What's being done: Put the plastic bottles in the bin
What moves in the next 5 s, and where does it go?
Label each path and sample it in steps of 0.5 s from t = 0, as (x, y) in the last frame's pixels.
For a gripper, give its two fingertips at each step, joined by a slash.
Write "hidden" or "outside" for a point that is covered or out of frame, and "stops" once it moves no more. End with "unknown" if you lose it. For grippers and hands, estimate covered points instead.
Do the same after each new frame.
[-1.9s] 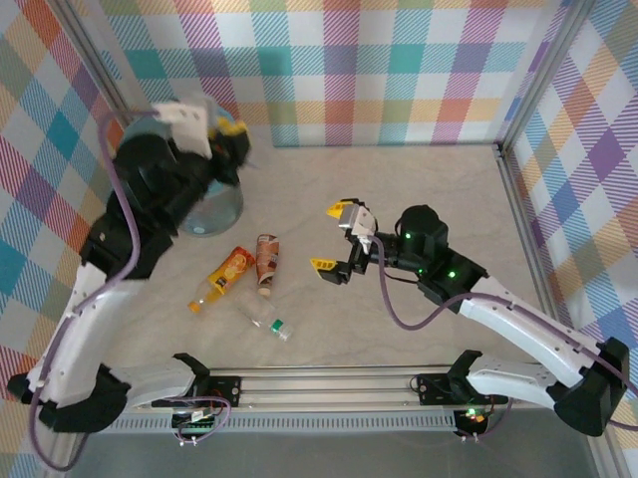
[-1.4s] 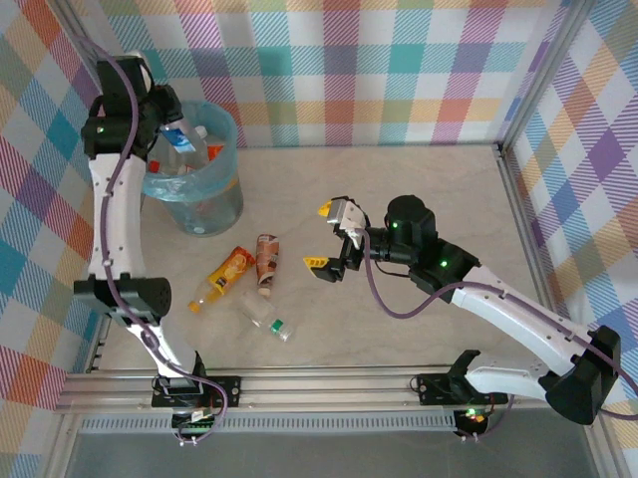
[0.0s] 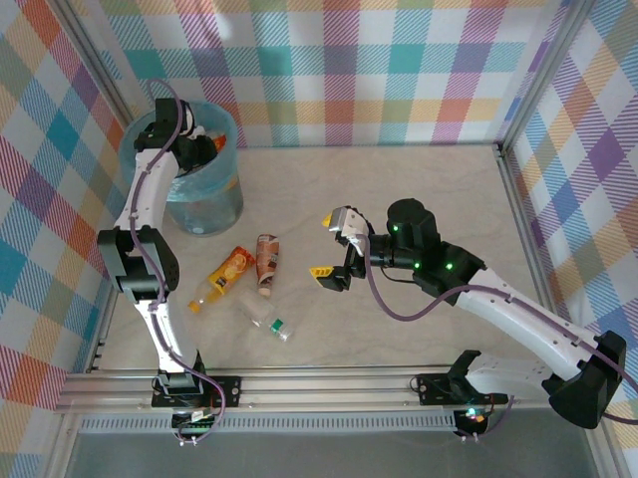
clear bottle with green label: (263, 316) (263, 316) (263, 316) (263, 316) (263, 316) (265, 313) (274, 313) (275, 278) (277, 254) stops
robot's left gripper: (198, 159)/(210, 155) (179, 147)/(206, 136) (161, 160)/(189, 149) (176, 217)/(205, 216) (182, 246)/(213, 246) (175, 245)/(208, 244) (172, 239)/(205, 238) (198, 217)/(224, 214) (247, 221)/(265, 220) (259, 228)/(278, 230) (266, 230)/(278, 231)
robot's right gripper: (311, 269)/(323, 226) (310, 270)/(321, 228) (288, 280)/(297, 242) (265, 321)/(274, 288) (252, 324)/(264, 294) (259, 325)/(269, 303) (271, 325)/(279, 308) (276, 297)/(283, 277) (279, 269)/(287, 249) (278, 264)/(287, 243) (280, 264)/(288, 243)

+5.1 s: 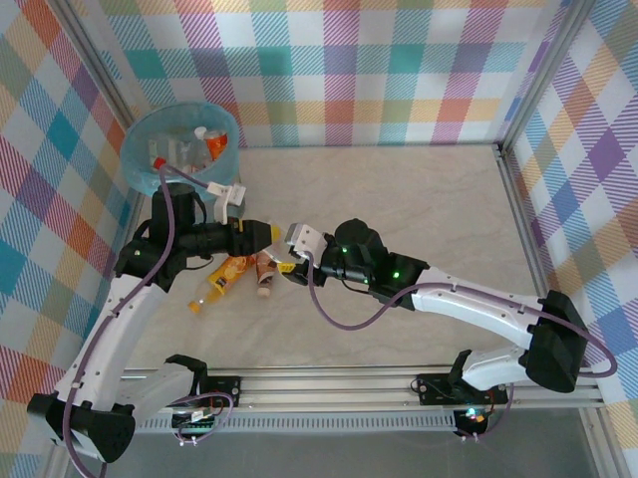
clear bottle with green label: (280, 251) (276, 248) (267, 230) (249, 214) (219, 154) (189, 137) (194, 152) hidden (201, 154) stops
robot's left gripper: (266, 229)/(277, 231) (261, 227)/(273, 228) (245, 212)/(261, 212) (229, 204)/(247, 202) (191, 145)/(215, 141) (157, 115)/(180, 108) (189, 145)/(208, 138) (200, 156)/(218, 151) (194, 153)/(217, 146) (174, 130)/(196, 123) (188, 201)/(214, 200)
robot's right gripper: (280, 264)/(288, 243) (277, 264)/(289, 236) (277, 268)/(295, 228) (277, 267)/(295, 228) (254, 251)/(275, 214) (237, 244)/(257, 209) (241, 250)/(261, 217) (243, 253)/(263, 221) (243, 256)/(263, 223) (243, 256)/(264, 224) (251, 255)/(278, 234)

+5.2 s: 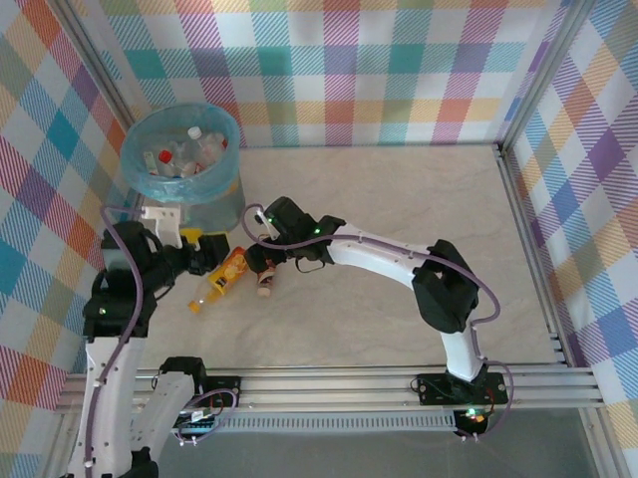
brown-label bottle: (266, 263) (266, 263) (269, 263) (274, 262) (284, 259) (287, 245) (284, 239) (281, 242) (277, 244) (261, 231) (238, 211)
robot's left gripper: (203, 231)/(227, 233) (206, 247)/(231, 252) (203, 246)/(228, 250) (201, 245)/(228, 249) (192, 232)/(222, 232) (228, 214)/(252, 210) (253, 217)/(276, 214) (262, 218)/(281, 214) (269, 220)/(282, 218) (257, 217)/(272, 214) (198, 146)/(219, 142)
robot's right gripper: (252, 259)/(281, 242) (256, 265)/(283, 256) (265, 264)/(288, 260) (268, 264)/(287, 261) (280, 266)/(296, 263) (280, 247)/(294, 240) (279, 248)/(290, 238) (275, 250)/(285, 238) (273, 251)/(281, 238) (268, 250)/(279, 232) (264, 235)/(281, 214)

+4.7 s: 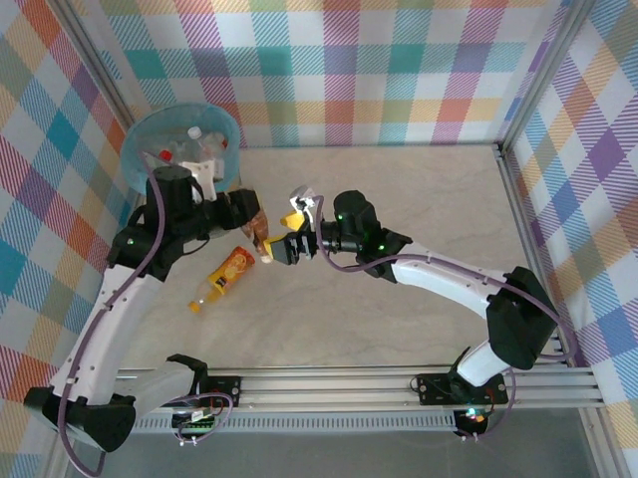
brown-label bottle: (252, 223) (229, 202) (205, 182) (181, 161) (181, 165) (181, 166) (189, 161) (199, 154) (204, 149) stops
robot's left gripper: (241, 201)/(258, 198) (166, 111)/(188, 105) (168, 119)/(186, 112) (173, 129)/(202, 120) (174, 140)/(186, 135) (167, 142)/(169, 141) (200, 157)/(200, 157) (194, 149)/(196, 148) (149, 196)/(177, 186) (145, 260)/(174, 246) (138, 266)/(168, 250)
robot's right gripper: (266, 243)/(281, 223) (264, 233)/(280, 212) (268, 235)/(284, 214) (269, 239)/(286, 218) (270, 241)/(287, 220) (270, 243)/(286, 223) (268, 246)/(285, 227) (264, 246)/(281, 227) (252, 274)/(257, 239) (246, 290)/(240, 255) (228, 287)/(223, 254)

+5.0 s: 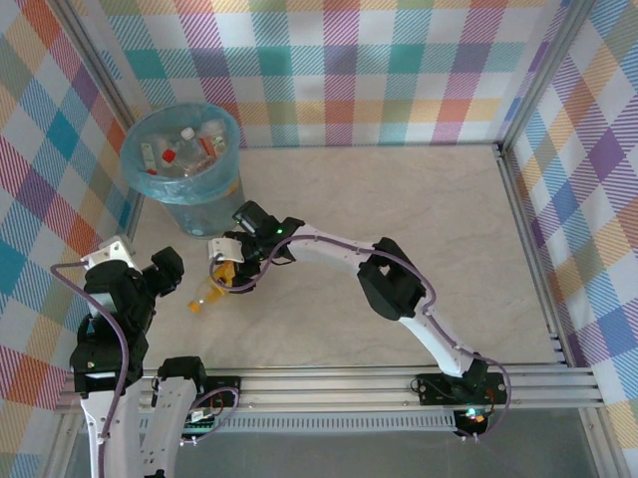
brown-label bottle: (204, 149) (204, 149) (204, 149) (204, 149) (204, 149) (204, 149) (204, 150) (205, 154) (205, 158) stops
orange juice bottle: (222, 278) (221, 290) (242, 293) (252, 247) (250, 245) (246, 243) (220, 211) (182, 145) (183, 136) (185, 139) (180, 143)
robot's left gripper: (138, 266)/(168, 250) (136, 267)/(167, 250) (135, 259)/(168, 242) (184, 222)/(208, 210) (204, 226)/(222, 213) (219, 223)/(221, 221) (168, 171)/(176, 164) (132, 102)/(143, 95) (149, 97)/(159, 92) (159, 108)/(170, 104) (154, 112)/(165, 107)
robot's right gripper: (228, 287)/(223, 254) (237, 295)/(230, 270) (259, 295)/(255, 277) (266, 264)/(269, 246) (255, 266)/(258, 248) (255, 267)/(259, 249) (259, 261)/(270, 229) (270, 266)/(281, 233) (270, 270)/(281, 237) (269, 274)/(280, 243) (267, 273)/(278, 243)

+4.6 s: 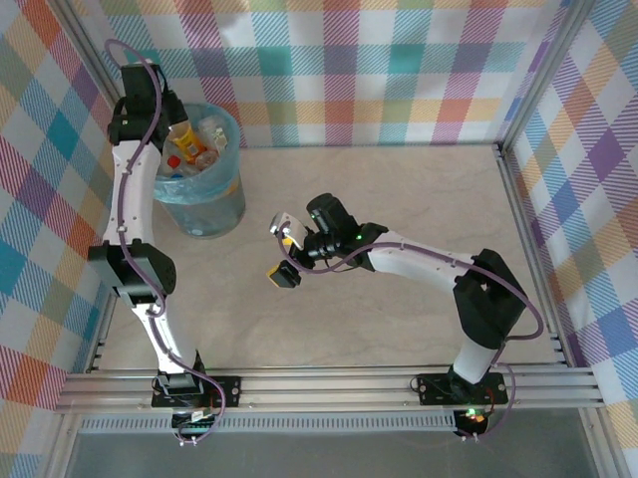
clear bottle with blue label: (179, 173) (179, 180) (179, 186) (179, 188) (179, 188) hidden hidden hidden hidden hidden hidden
clear bottle with green label: (195, 157) hidden hidden hidden hidden (183, 163) stops
orange juice bottle: (185, 139) (179, 144) (172, 148) (172, 155) (170, 159) (173, 163) (178, 169) stops
bin with blue liner: (186, 169) (184, 175) (182, 180) stops
robot's left gripper: (159, 110)/(169, 106) (153, 110)/(164, 106) (146, 117)/(157, 114) (141, 122)/(152, 117) (121, 144)/(150, 132) (144, 154)/(158, 149) (138, 180)/(166, 168) (159, 180)/(167, 176) (140, 168)/(163, 157) (184, 227)/(210, 223) (211, 246)/(241, 247)
robot's right gripper: (269, 275)/(279, 244) (267, 274)/(277, 244) (266, 275)/(277, 245) (267, 276)/(278, 248) (267, 277)/(278, 248) (268, 279)/(279, 251) (268, 281)/(279, 256) (267, 283)/(279, 258) (266, 280)/(279, 255) (312, 232)/(338, 207) (407, 229)/(442, 222)

